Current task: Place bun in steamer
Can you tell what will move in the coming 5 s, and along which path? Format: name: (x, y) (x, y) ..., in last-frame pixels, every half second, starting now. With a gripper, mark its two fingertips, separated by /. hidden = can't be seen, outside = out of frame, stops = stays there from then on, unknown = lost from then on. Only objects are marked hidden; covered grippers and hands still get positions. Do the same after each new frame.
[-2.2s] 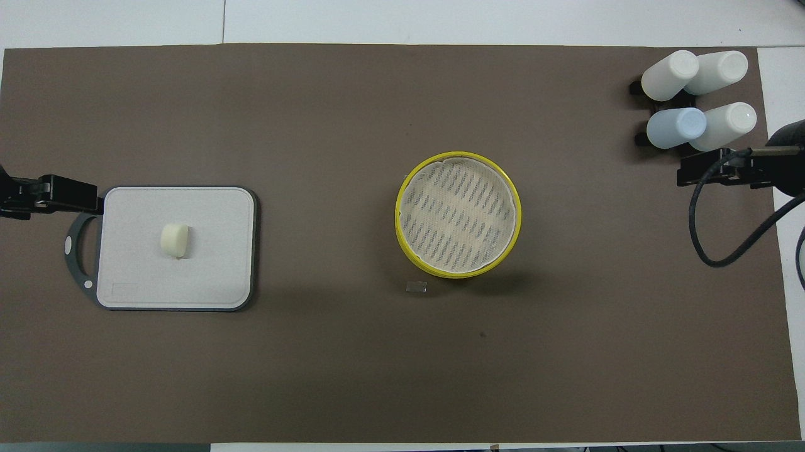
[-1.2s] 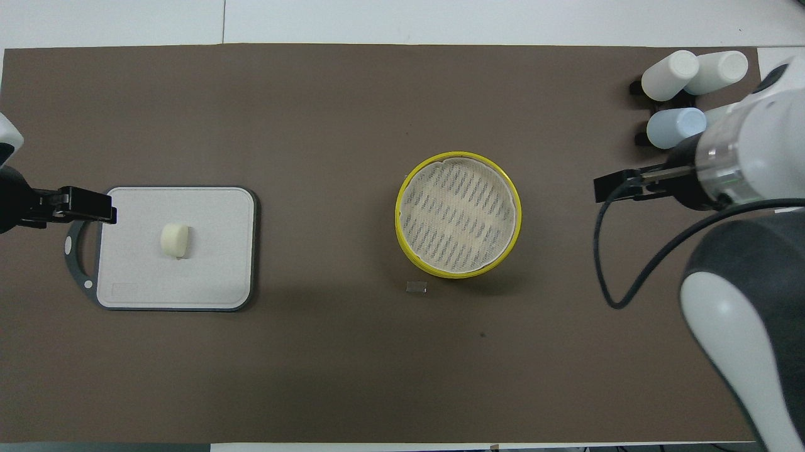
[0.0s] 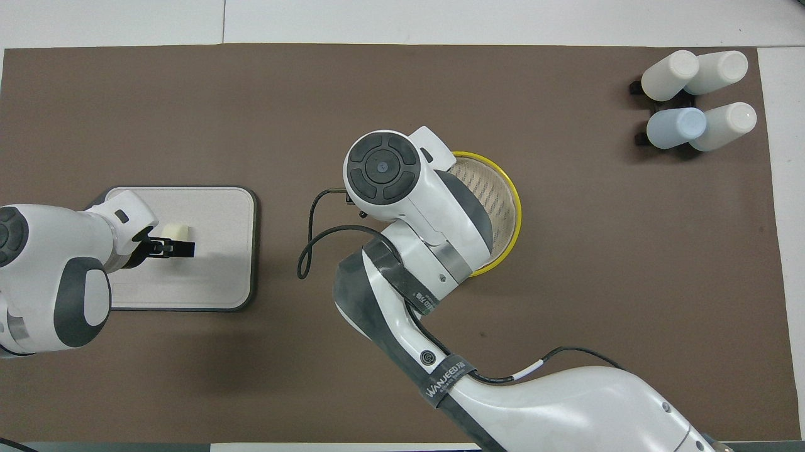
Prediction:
white bun: (176, 240) (176, 240) (176, 240) (176, 240) (172, 236) (136, 218) (108, 215) (225, 213) (370, 211) hidden hidden
yellow-rimmed woven steamer lid: (458, 213) (458, 213) (458, 213) (458, 213) (461, 213) (469, 208) (533, 172) (623, 140) (684, 141) (682, 153) (680, 154)
robot's left gripper: (188, 248)/(142, 245) (196, 237)/(152, 234) (200, 237)/(156, 234) (195, 237)/(158, 234) (182, 232)/(171, 231) (148, 210)/(138, 209) (111, 207)/(98, 207) (239, 204)/(227, 205) (385, 203)/(373, 204) (440, 207)/(430, 209) (452, 207)/(439, 209)
robot's right gripper: (423, 202)/(373, 200) (426, 209)/(378, 212) (422, 222)/(379, 228) (417, 228)/(392, 232) (404, 229)/(400, 230) (408, 225)/(403, 225) (466, 185)/(461, 186) (559, 158)/(554, 159) (632, 160)/(627, 161) (629, 170)/(624, 172) (628, 173)/(623, 174)

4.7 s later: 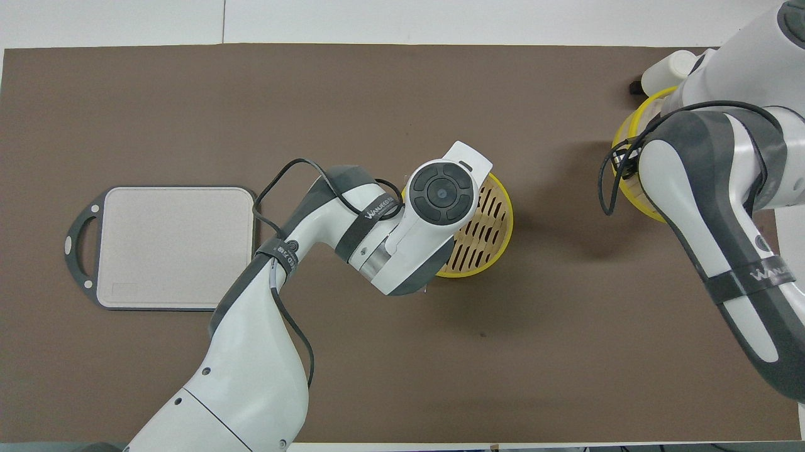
yellow-rimmed woven steamer lid: (680, 154) (679, 154) (677, 153) (611, 165) (544, 176) (480, 187) (465, 194) (456, 201) (457, 205) stops
robot's left gripper: (447, 208)/(437, 210) (461, 207)/(434, 212) (468, 208)/(422, 218) (388, 165)/(333, 181) (264, 139)/(204, 154) (138, 149)/(72, 157) (111, 172)/(44, 177) (117, 189)/(51, 195) (115, 199)/(48, 205) (123, 197)/(59, 204) (123, 199)/(59, 205)
robot's right gripper: (629, 173)/(624, 174) (627, 173)/(622, 174) (626, 172)/(621, 173) (600, 170)/(595, 171) (481, 187)/(476, 188) (421, 196)/(417, 196) (409, 201)/(405, 201) (395, 212)/(390, 212) (399, 213)/(395, 213) stops

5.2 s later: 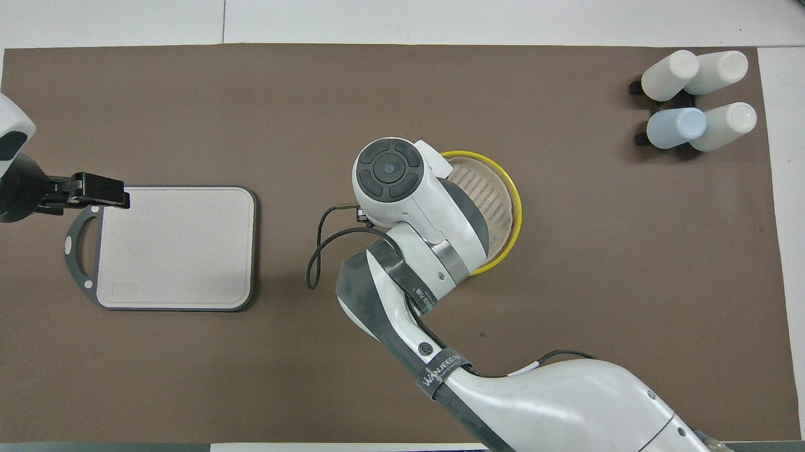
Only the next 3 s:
robot's right gripper: (403, 219)/(396, 219) (427, 207)/(386, 207) (584, 159)/(526, 149) (719, 180)/(653, 173) (722, 199)/(656, 193) (741, 189)/(675, 183) (740, 188)/(674, 181)

